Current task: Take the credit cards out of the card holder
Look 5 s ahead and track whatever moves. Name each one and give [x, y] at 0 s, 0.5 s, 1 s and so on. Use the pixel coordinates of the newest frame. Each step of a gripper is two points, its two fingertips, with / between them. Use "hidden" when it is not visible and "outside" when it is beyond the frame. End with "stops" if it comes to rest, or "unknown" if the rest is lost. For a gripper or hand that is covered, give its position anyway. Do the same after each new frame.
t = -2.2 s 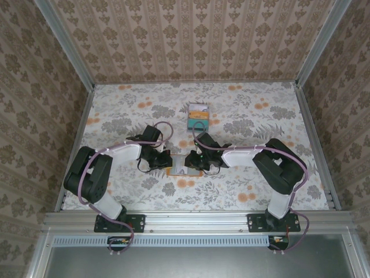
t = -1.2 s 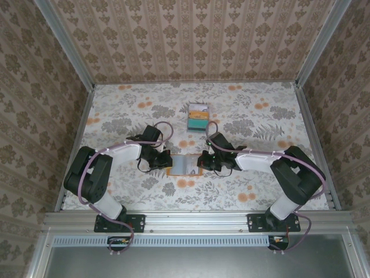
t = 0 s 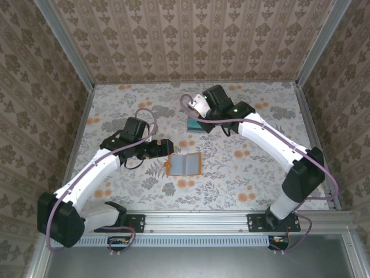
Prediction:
robot's left gripper: [155, 153]/[172, 150] [148, 154]/[166, 150] [143, 157]/[162, 153] [142, 157]/[161, 153] [142, 157]/[161, 153] [148, 157]/[166, 152] [162, 157]/[176, 153] [167, 160]/[178, 156] [171, 164]/[180, 161] [170, 167]/[180, 165] [171, 168]/[181, 166]
robot's right gripper: [201, 118]/[201, 118] [196, 109]/[196, 109] [200, 109]/[200, 109] [200, 111]/[200, 111] [202, 105]/[203, 101] [204, 97]/[207, 94] [201, 132]/[205, 130] [199, 162]/[200, 162] [200, 168]/[200, 168] stops

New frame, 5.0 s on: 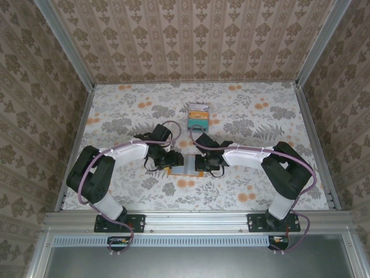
robot's left gripper: [171, 168]/[181, 166] [176, 166]/[186, 164] [179, 167]/[189, 164] [175, 166]/[186, 164] [170, 162]/[182, 160] [167, 159]/[179, 157] [169, 160]/[181, 157] [173, 160]/[185, 158] [180, 162]/[192, 160] [171, 158]/[184, 155] [170, 160]/[183, 157]

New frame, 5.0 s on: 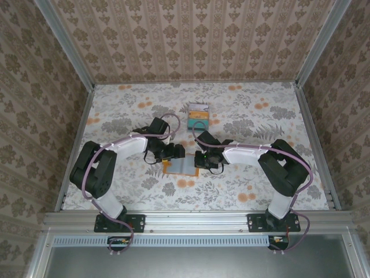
robot's left gripper: [170, 160]/[183, 157] [179, 162]/[191, 160] [186, 161]/[198, 159] [176, 152]/[188, 149] [171, 157]/[183, 154] [175, 160]/[187, 158] [184, 162]/[195, 160] [191, 161]/[201, 159] [176, 148]/[187, 145] [169, 157]/[181, 153] [169, 160]/[181, 156]
robot's right gripper: [197, 165]/[199, 165] [197, 165]/[198, 165] [201, 165]/[203, 165] [201, 164]/[204, 164] [201, 165]/[203, 165] [200, 165]/[202, 165] [200, 164]/[202, 164] [206, 159]/[208, 160] [201, 161]/[204, 162] stops

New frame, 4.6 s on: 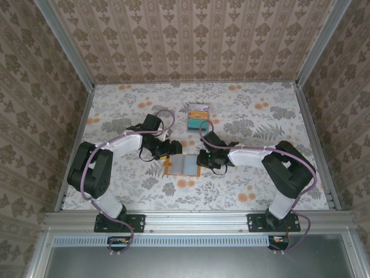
robot's left gripper: [169, 157]/[181, 154] [169, 160]/[181, 157] [173, 160]/[185, 157] [174, 160]/[189, 156] [181, 161]/[195, 157] [169, 155]/[176, 153] [170, 159]/[174, 158] [172, 161]/[176, 160] stops
robot's right gripper: [199, 163]/[202, 163] [198, 163]/[201, 163] [198, 163]/[201, 163] [198, 163]/[201, 163] [201, 162]/[204, 163] [187, 159]/[191, 160] [182, 166]/[186, 167] stops

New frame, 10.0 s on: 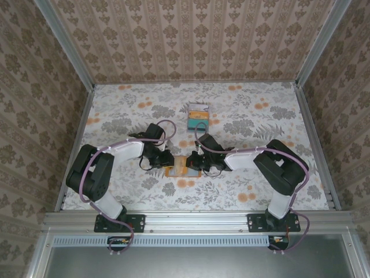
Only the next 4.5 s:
orange credit card: [182, 166] [190, 166] [200, 159] hidden hidden hidden hidden [199, 113] stops
robot's left gripper: [170, 166]/[172, 166] [170, 166]/[172, 166] [169, 165]/[173, 164] [159, 143]/[176, 140] [141, 139]/[159, 135] [134, 143]/[153, 137] [131, 145]/[150, 139] [131, 147]/[150, 141] [141, 151]/[158, 145] [163, 159]/[174, 156]
robot's right gripper: [186, 165]/[187, 165] [194, 166]/[194, 166] [202, 159]/[203, 160] [204, 125]/[204, 125] [199, 115]/[200, 114] [199, 114]/[199, 114] [200, 117]/[201, 114] [203, 108]/[207, 100] [206, 112]/[215, 106] [203, 154]/[206, 153]

